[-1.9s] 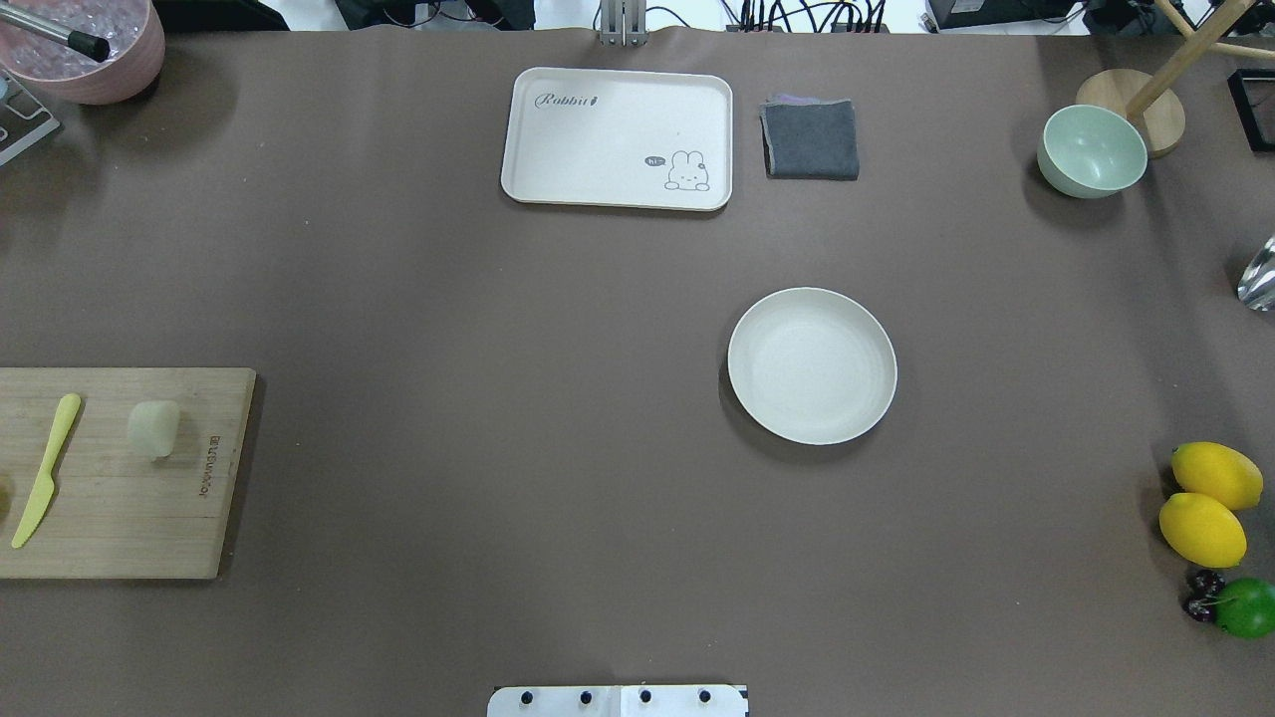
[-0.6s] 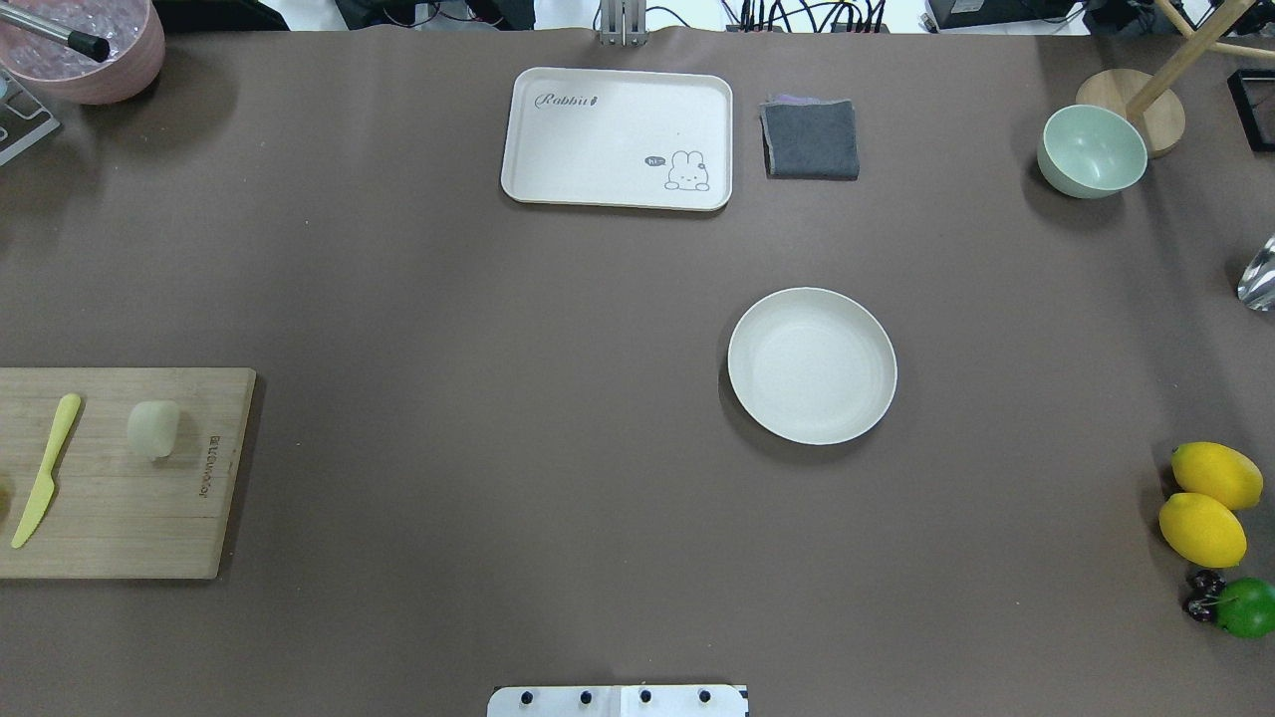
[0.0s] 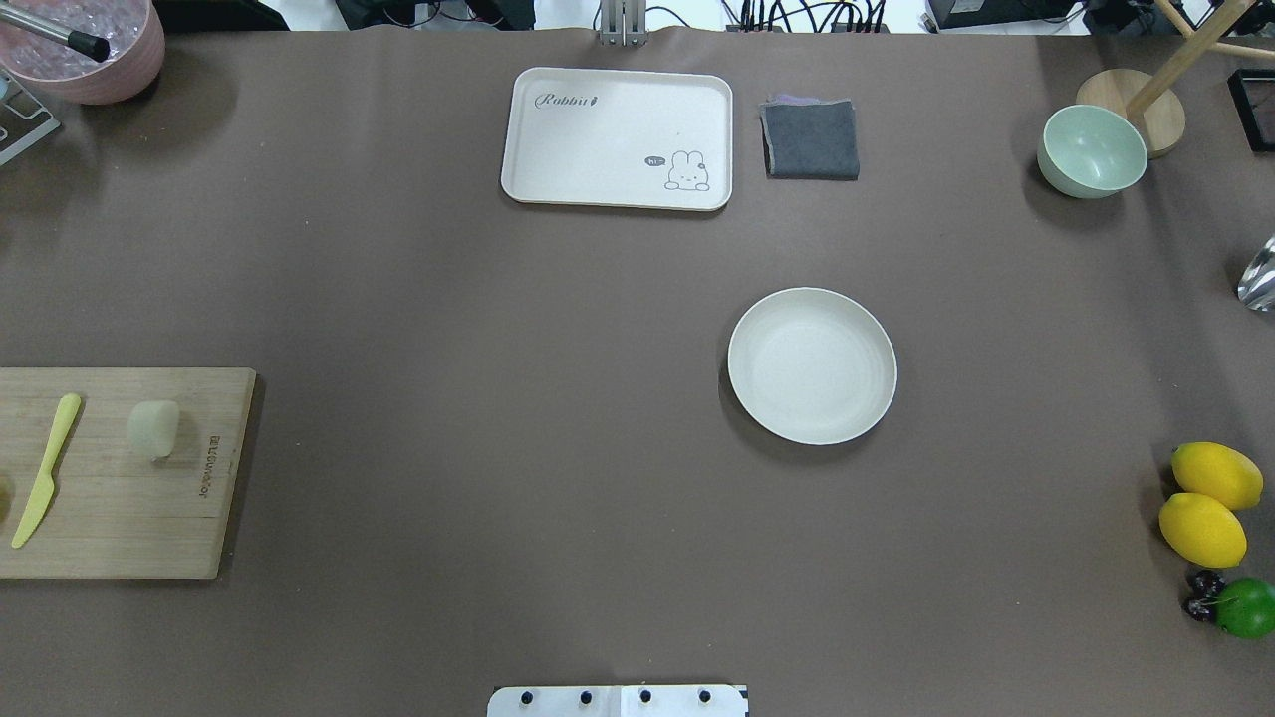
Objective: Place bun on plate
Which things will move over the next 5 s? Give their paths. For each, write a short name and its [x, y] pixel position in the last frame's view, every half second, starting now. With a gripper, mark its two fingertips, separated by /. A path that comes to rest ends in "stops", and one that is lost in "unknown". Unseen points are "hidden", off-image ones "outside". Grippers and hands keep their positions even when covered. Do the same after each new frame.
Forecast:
robot's right gripper: outside outside outside outside outside [1199, 251]/[1266, 242] [1048, 275]/[1112, 276] [955, 310]/[1003, 308] [908, 328]/[951, 323] [884, 341]/[924, 334] [876, 346]/[905, 342]

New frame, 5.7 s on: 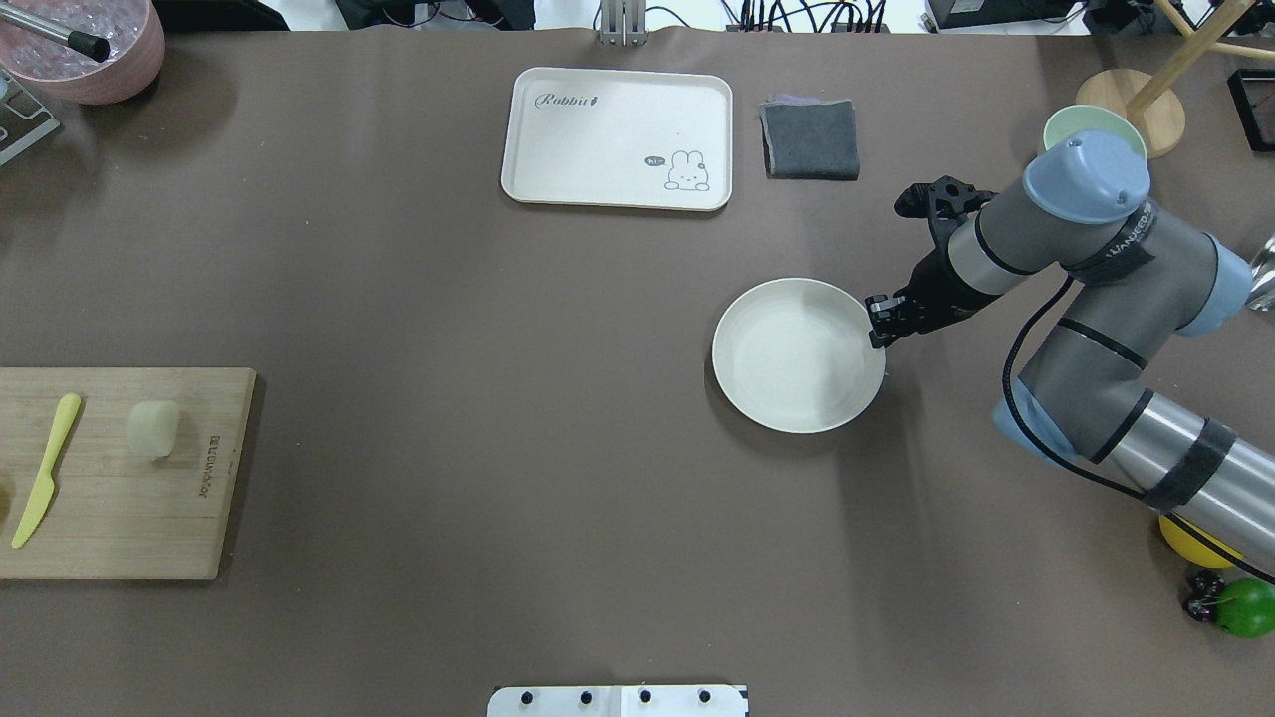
round white plate: [799, 354] [747, 352] [697, 351] [665, 362] stops
pale steamed bun: [153, 428] [153, 428] [153, 428] [153, 428] [153, 428] [156, 427] [210, 392] [366, 329] [549, 341] [638, 363] [644, 366]
robot's left gripper: outside outside/[79, 267] [60, 401]/[136, 392] [85, 436]/[152, 431] [102, 440]/[156, 436] [131, 436]/[155, 434] [188, 403]/[205, 403] [355, 333]/[372, 331] [541, 344]/[559, 341] [629, 367]/[647, 364] [637, 375]/[658, 371]
robot's right gripper: [874, 341]/[876, 341] [836, 323]/[838, 323] [776, 351]/[779, 351] [746, 361]/[748, 361] [741, 364]/[744, 364] [743, 348]/[755, 350] [814, 279]/[876, 295] [933, 255]/[996, 269] [1036, 255]/[1098, 261] [1089, 261]/[1150, 262] [1091, 265]/[1151, 266]

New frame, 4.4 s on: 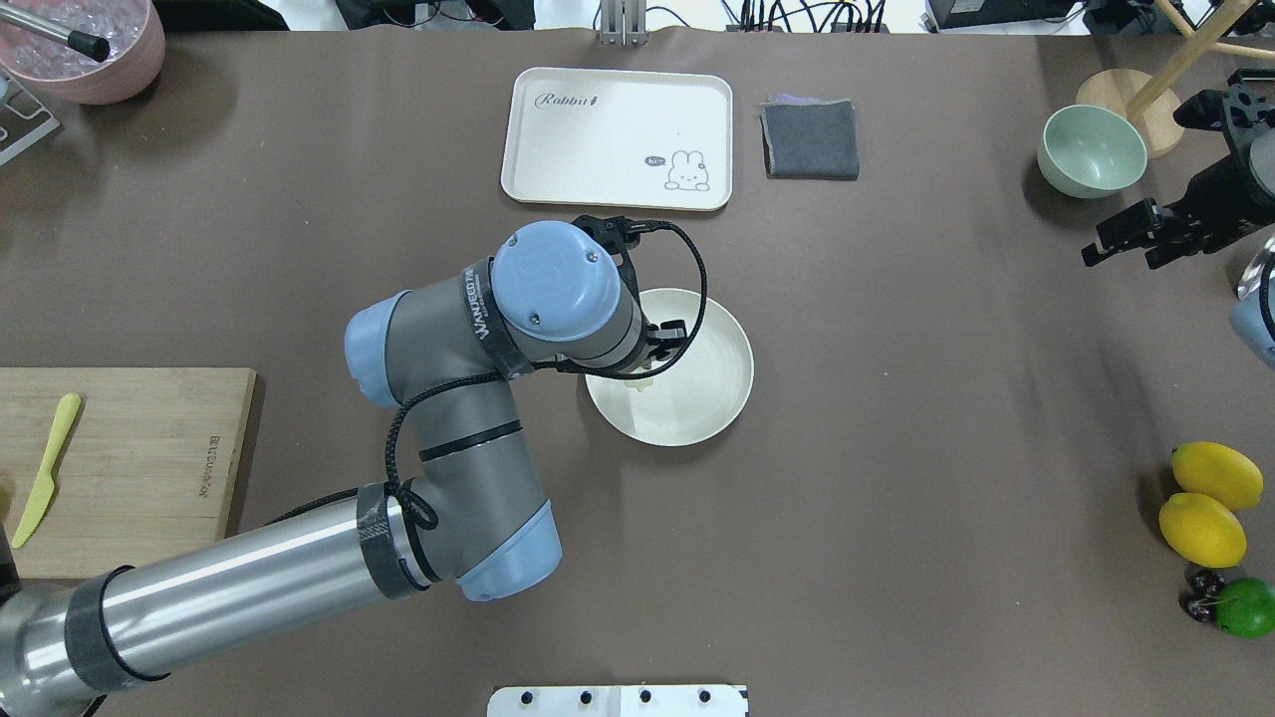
robot's left gripper: [622, 366]/[640, 363] [638, 374]/[658, 370] [635, 378]/[660, 374] [633, 382]/[660, 378] [622, 381]/[672, 373] [492, 295]/[570, 291] [166, 255]/[241, 261] outside outside outside outside
robot's right gripper: [1086, 260]/[1147, 262] [1091, 265]/[1152, 266] [1088, 267]/[1148, 267] [1086, 267]/[1146, 268] [1084, 265]/[1144, 266] [1128, 236]/[1190, 238] [1256, 213]/outside outside outside outside outside

